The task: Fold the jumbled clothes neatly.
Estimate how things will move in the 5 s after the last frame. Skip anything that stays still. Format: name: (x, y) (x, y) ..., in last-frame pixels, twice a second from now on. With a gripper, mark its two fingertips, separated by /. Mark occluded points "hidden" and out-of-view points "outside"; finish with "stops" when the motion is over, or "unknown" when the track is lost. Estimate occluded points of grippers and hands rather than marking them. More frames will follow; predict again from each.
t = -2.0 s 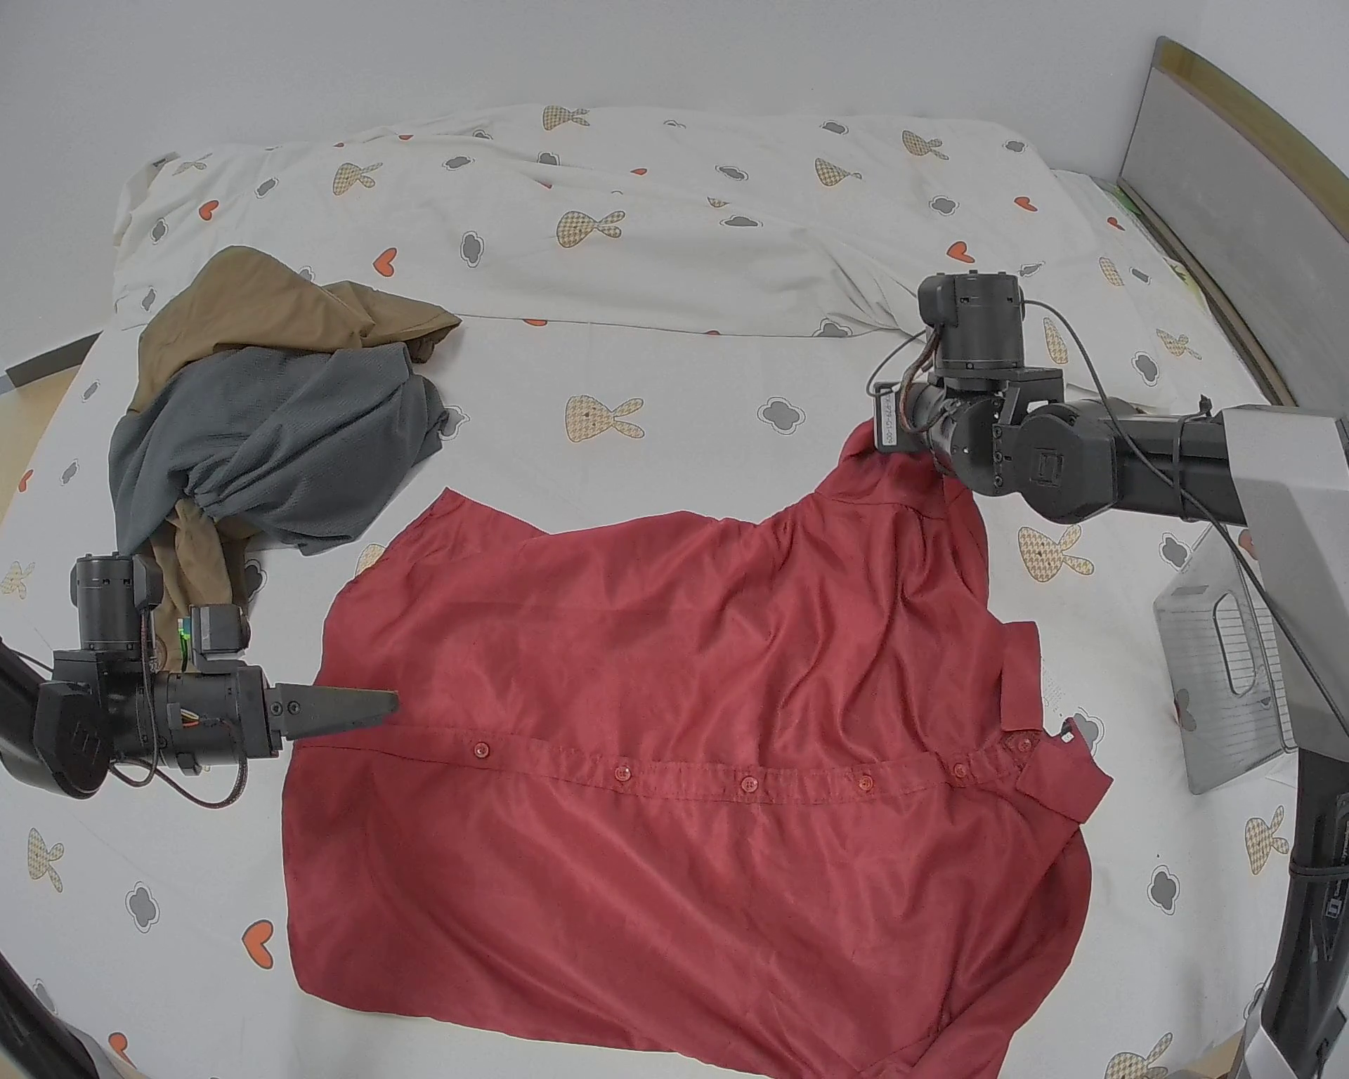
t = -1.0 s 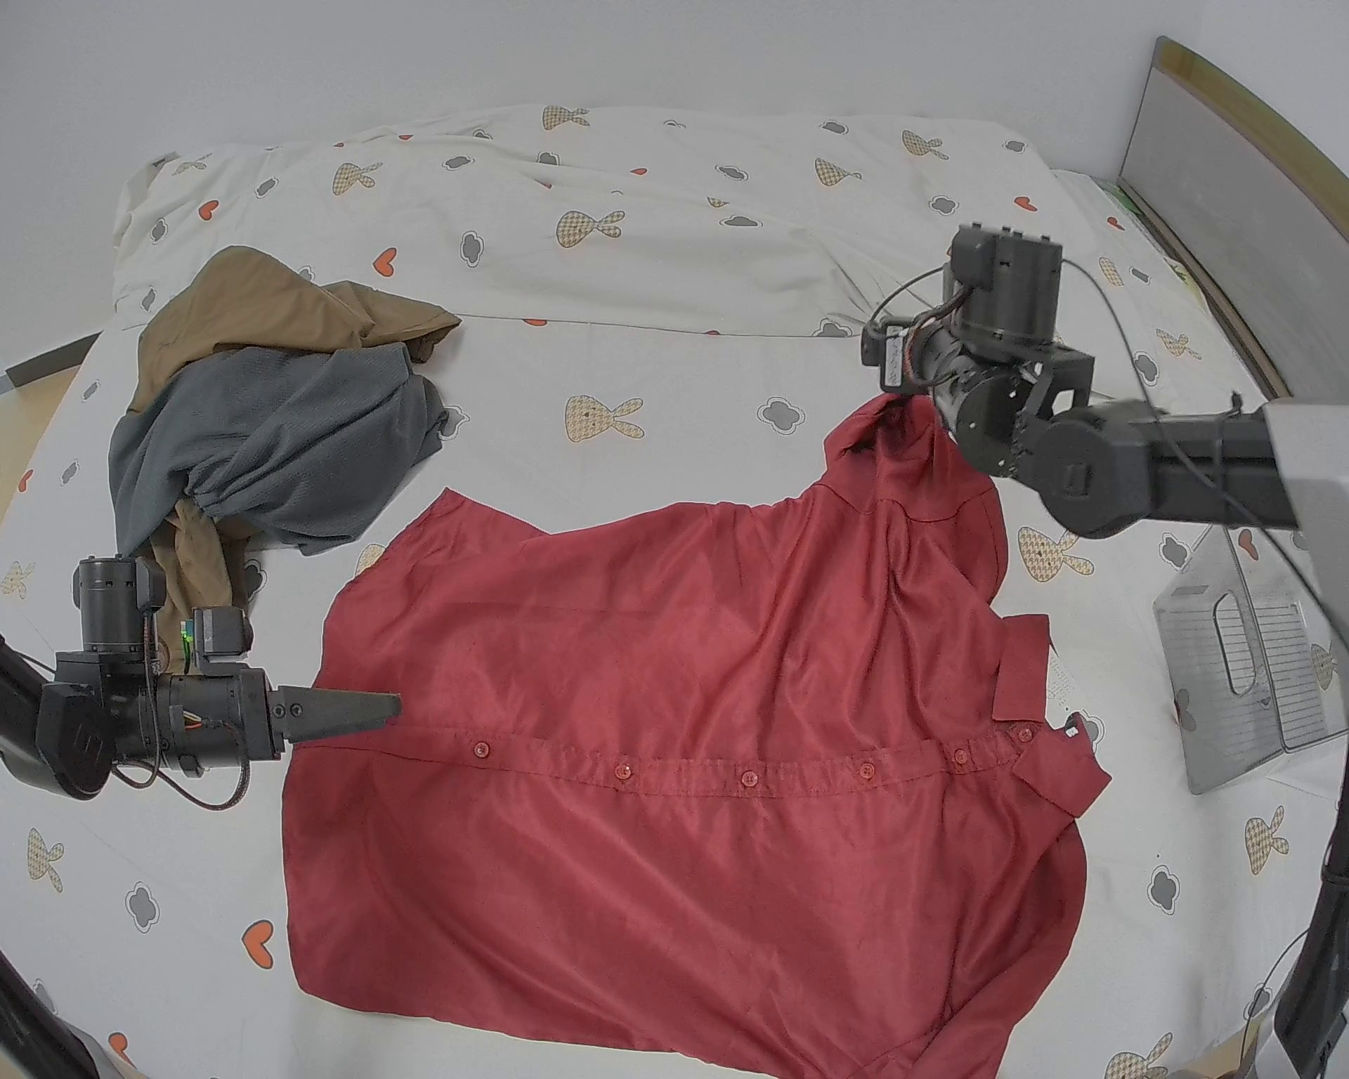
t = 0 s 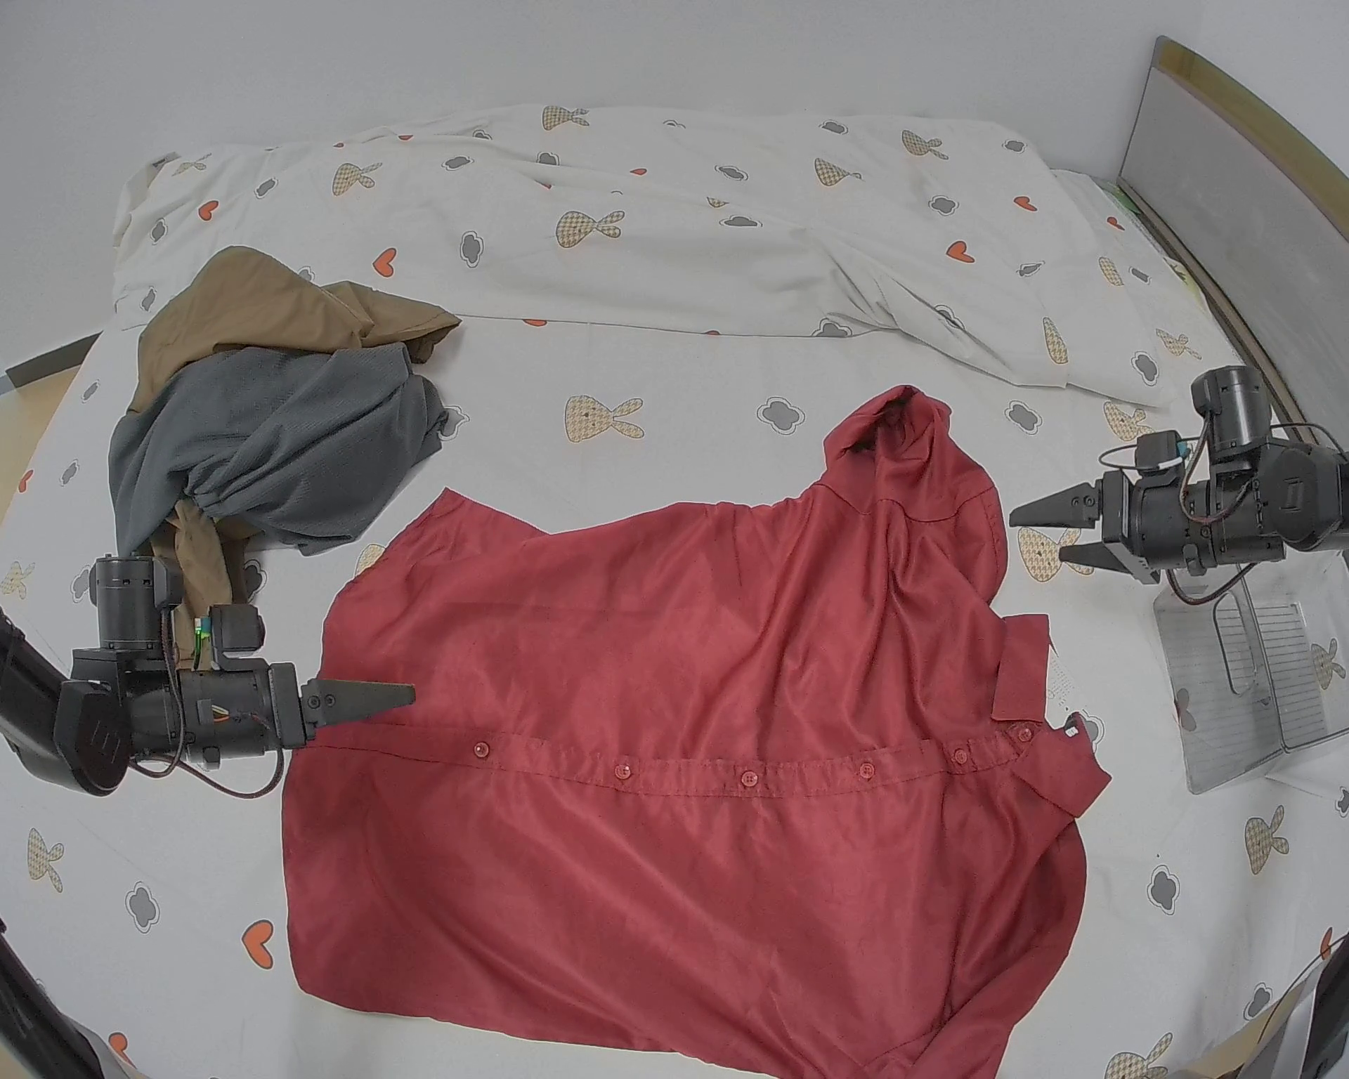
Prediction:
robot's left gripper: (373, 700)/(412, 689) (384, 704)/(432, 692) (380, 719)/(436, 706) (381, 726)/(436, 713) (376, 727)/(432, 712) (375, 728)/(431, 714) (379, 712)/(436, 703) (388, 691)/(426, 698) stops
robot's right gripper: (1014, 516)/(1064, 554) (974, 513)/(1033, 542) (971, 541)/(979, 544) (1019, 522)/(1022, 524) (1039, 504)/(1043, 506) (1002, 515)/(1070, 536) (1032, 635)/(1106, 653) (1075, 671)/(1134, 697) (1065, 673)/(1112, 708) (1023, 673)/(1059, 718) (1038, 661)/(1055, 716)

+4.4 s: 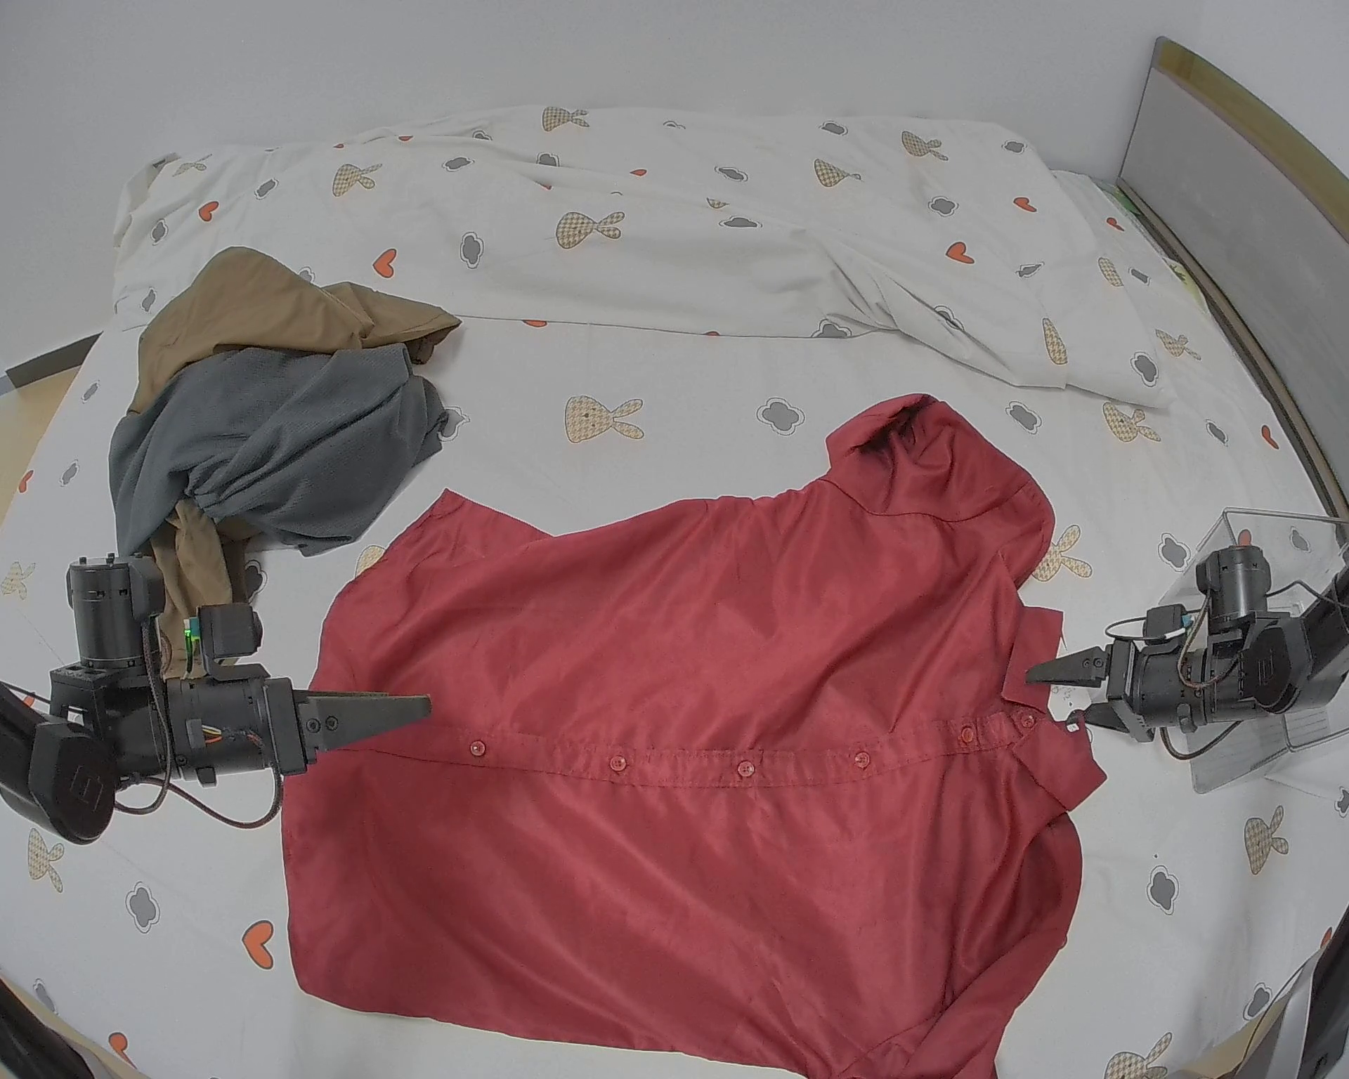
red button-up shirt: (717, 769) (716, 769) (715, 769) (719, 768) (731, 764) (738, 761) stops
robot's left gripper: (389, 692)/(427, 700) (390, 693)/(428, 701) (393, 695)/(432, 704) (395, 698)/(433, 706) (395, 699)/(434, 708) (396, 701)/(434, 709) (396, 701)/(435, 709) (397, 699)/(436, 707) (384, 689)/(464, 707) (365, 726)/(473, 780) (343, 766)/(445, 852)
robot's right gripper: (1026, 676)/(1066, 716) (1032, 661)/(1053, 714) (1044, 662)/(1053, 706) (1050, 680)/(1051, 684) (1096, 661)/(1098, 665) (1138, 667)/(1141, 670) (1084, 665)/(1110, 684) (1138, 594)/(1190, 628) (1021, 706)/(1105, 691) (870, 1055)/(977, 946) outside/(1000, 965)

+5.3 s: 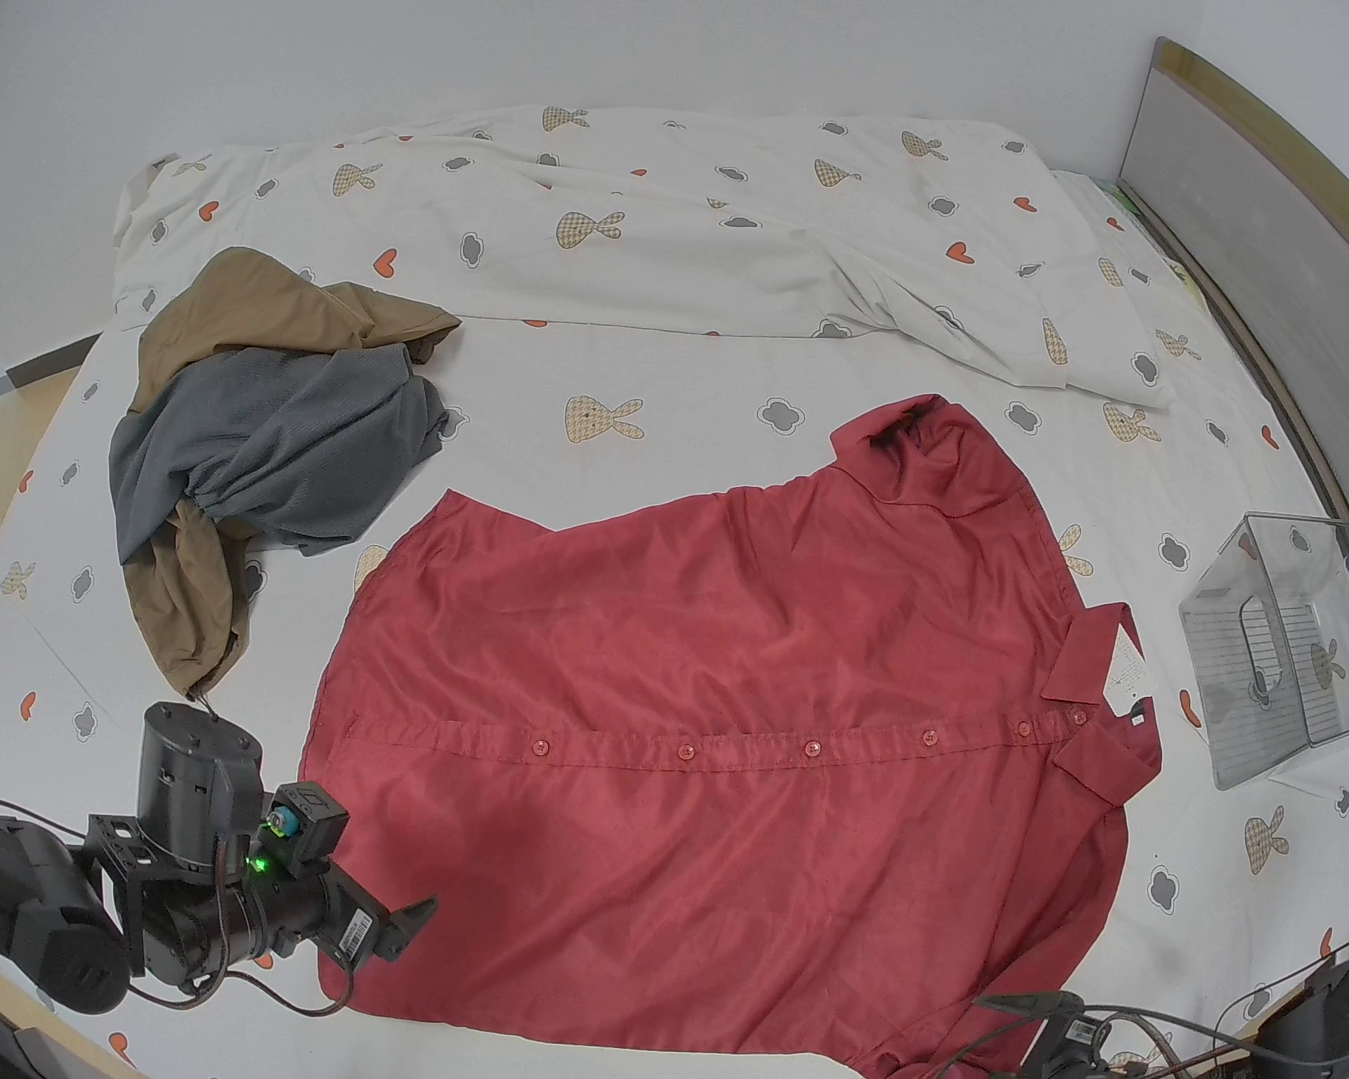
red button-up shirt: (744, 759) (744, 759) (744, 759) (744, 759) (745, 759) (746, 759) (746, 759) (744, 755) (739, 746) (736, 737) (734, 731)
robot's left gripper: (334, 803)/(435, 890) (331, 815)/(432, 902) (333, 816)/(433, 903) (332, 813)/(433, 900) (331, 813)/(433, 900) (332, 814)/(433, 900) (336, 809)/(437, 895) (394, 877)/(483, 984) (392, 930)/(467, 1043) (431, 908)/(509, 1015) (438, 909)/(514, 1015)
robot's right gripper: outside/(984, 996) outside/(982, 1030) outside/(989, 1022) outside/(961, 1030) outside/(1017, 997) outside/(1042, 988) (990, 1049)/(995, 1041) (1025, 944)/(1031, 937) (1030, 815)/(1038, 809) (1071, 763)/(1079, 757) (1120, 732)/(1128, 728)

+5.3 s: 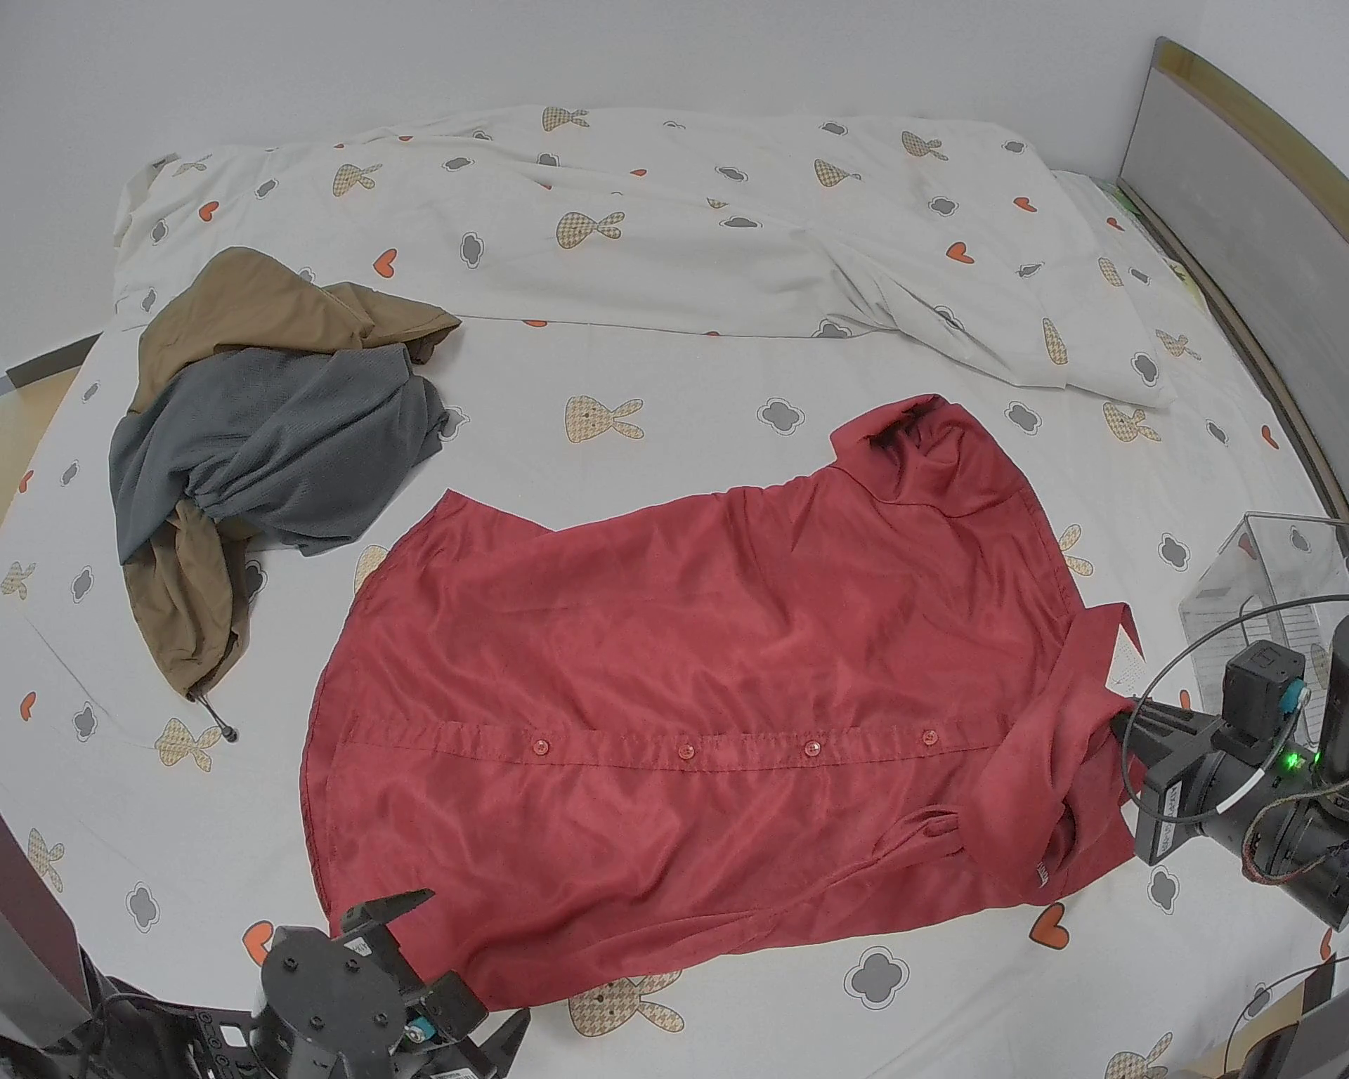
robot's left gripper: (438, 891)/(524, 1004) (451, 889)/(539, 1001) (449, 902)/(526, 1008) (400, 866)/(483, 967) (367, 824)/(464, 925) (303, 782)/(408, 875) (283, 742)/(394, 827) (326, 763)/(430, 852) (390, 734)/(480, 834) (390, 724)/(470, 823) (416, 788)/(449, 833)
robot's right gripper: (1124, 707)/(1131, 703) (1117, 655)/(1125, 652) (1102, 626)/(1110, 622) (1104, 654)/(1111, 650) (1112, 658)/(1120, 654) (1112, 659)/(1120, 656) (1111, 662)/(1119, 658) (1126, 740)/(1133, 734) (1150, 820)/(1156, 813) (1126, 823)/(1132, 816) (1120, 822)/(1126, 814)

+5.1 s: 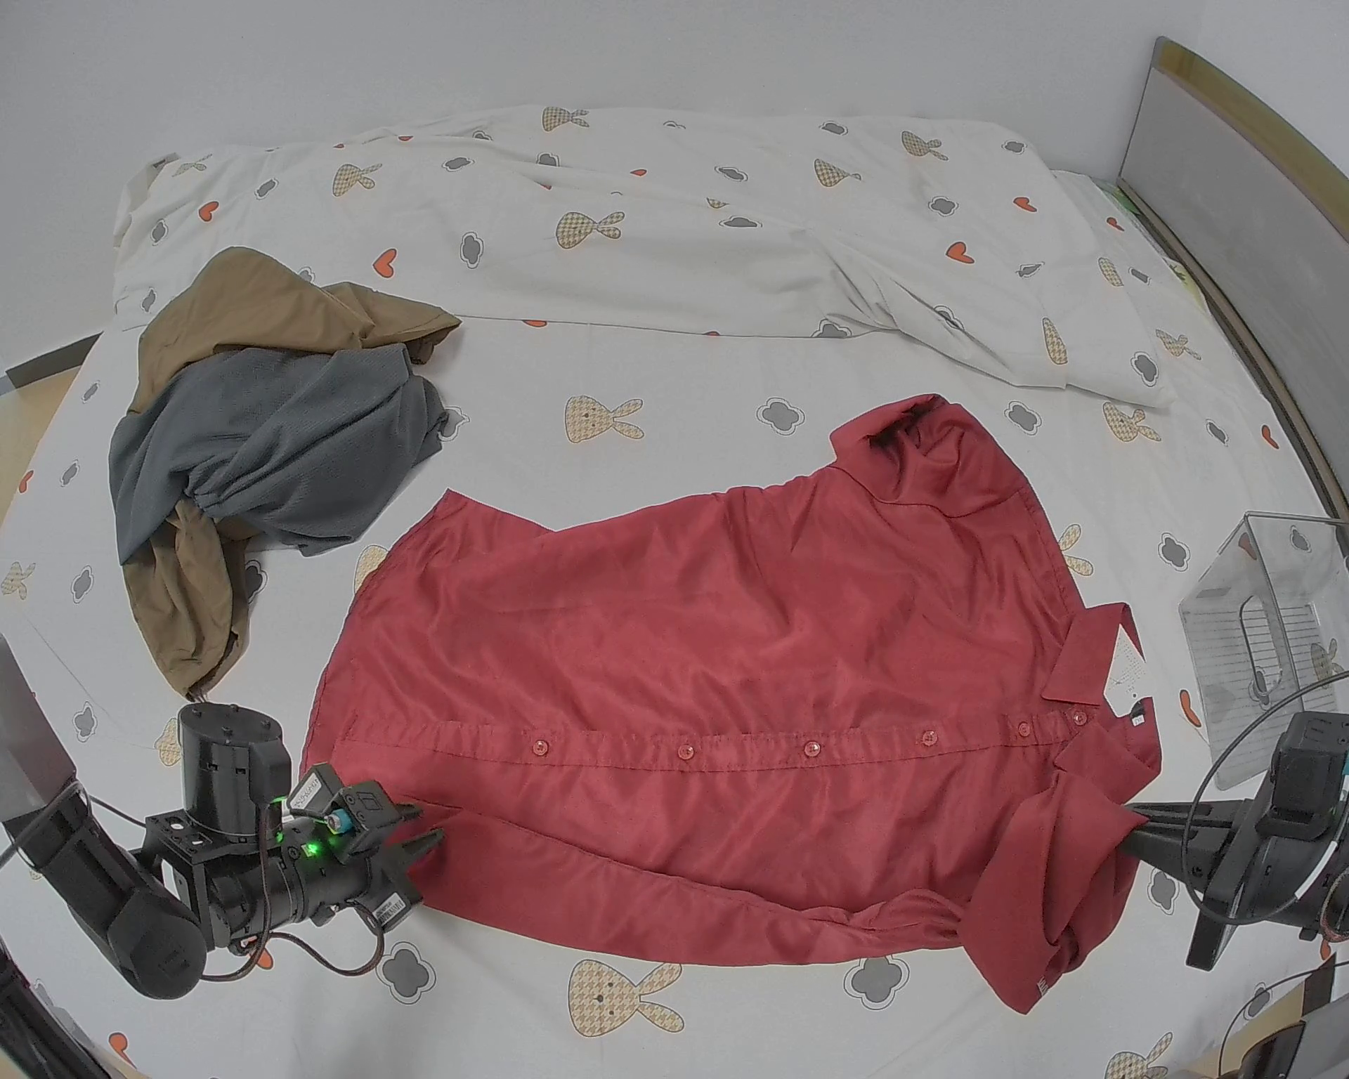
red button-up shirt: (750, 721) (750, 721) (750, 720) (750, 719) (750, 718) (748, 717) (746, 697) (746, 682) stops
robot's left gripper: (425, 804)/(440, 825) (420, 806)/(423, 810) (360, 835)/(363, 839) (366, 749)/(445, 844) (381, 763)/(450, 847) (393, 810)/(397, 815) (343, 797)/(346, 802) (358, 746)/(362, 750) (382, 726)/(386, 729) (396, 726)/(399, 729) (350, 679)/(430, 752)
robot's right gripper: (1120, 820)/(1126, 813) (1124, 813)/(1130, 806) (1129, 805)/(1135, 798) (1130, 802)/(1136, 795) (1127, 804)/(1133, 797) (1127, 806)/(1133, 800) (1160, 741)/(1166, 737) (1127, 641)/(1133, 639) (1109, 592)/(1117, 590) (1112, 608)/(1119, 606) (1083, 627)/(1090, 626)

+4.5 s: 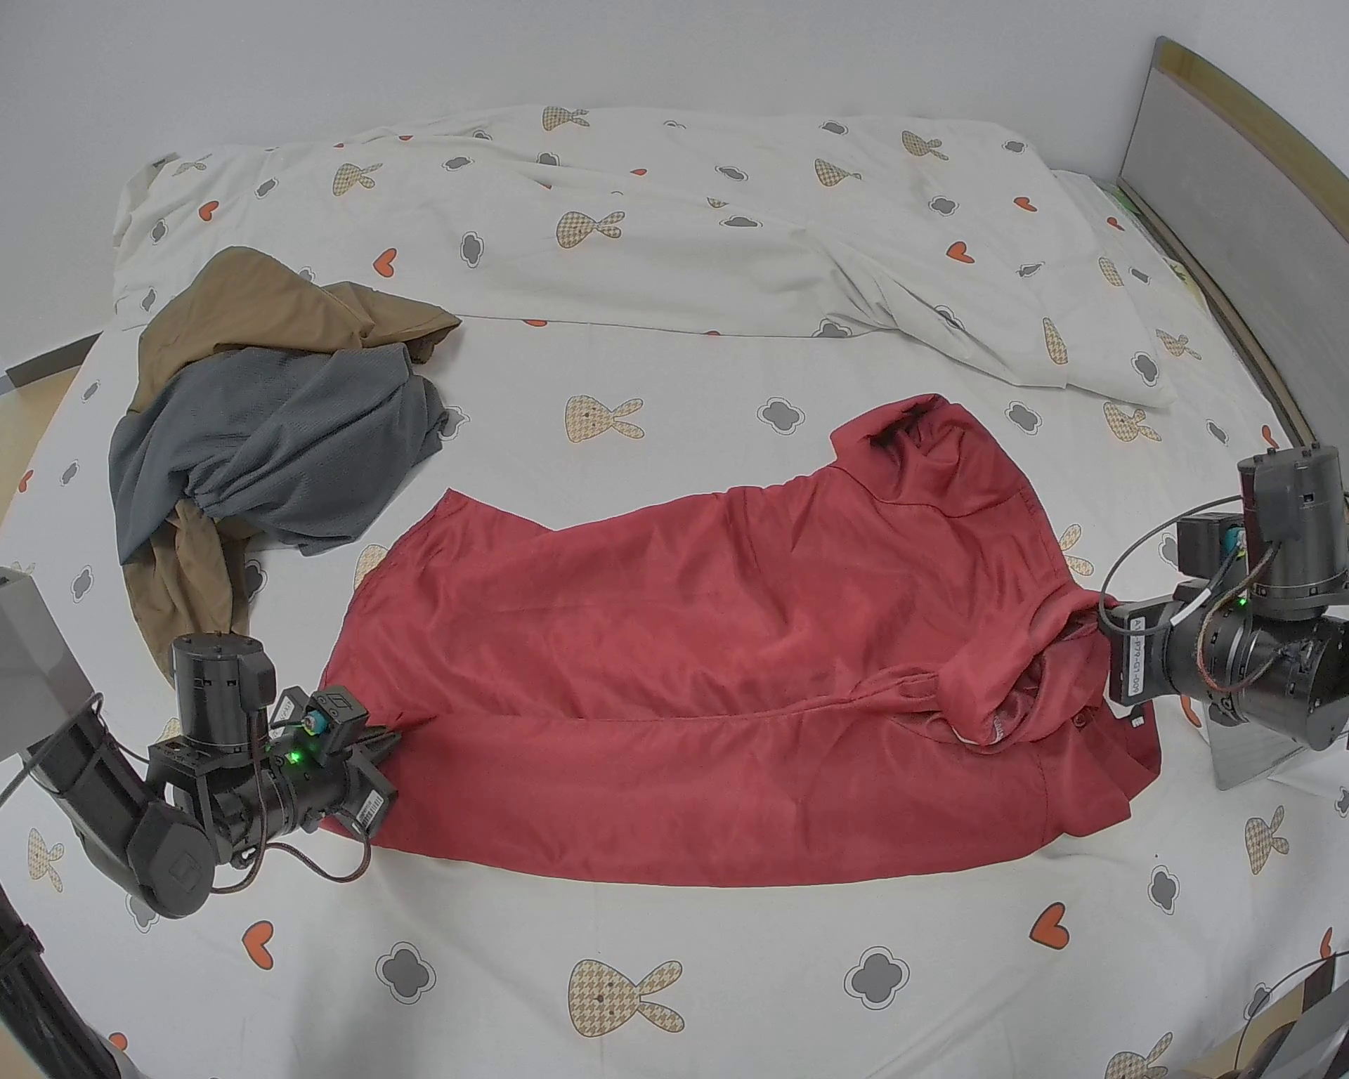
robot's left gripper: (397, 727)/(401, 730) (341, 674)/(423, 748) (277, 631)/(362, 697) (276, 626)/(363, 694) (286, 628)/(375, 696) (320, 658)/(409, 727) (414, 730)/(494, 786) (408, 737)/(485, 779) (408, 729)/(484, 760) (392, 724)/(466, 749) (381, 723)/(454, 745)
robot's right gripper: (1109, 610)/(1116, 608) (1083, 627)/(1090, 626) (1104, 618)/(1111, 617) (1146, 599)/(1153, 598) (1125, 613)/(1132, 612) (1100, 682)/(1108, 679) (1088, 759)/(1106, 751) (1055, 720)/(1158, 690) (959, 750)/(1026, 747) (955, 808)/(1027, 823) (977, 802)/(1047, 820)

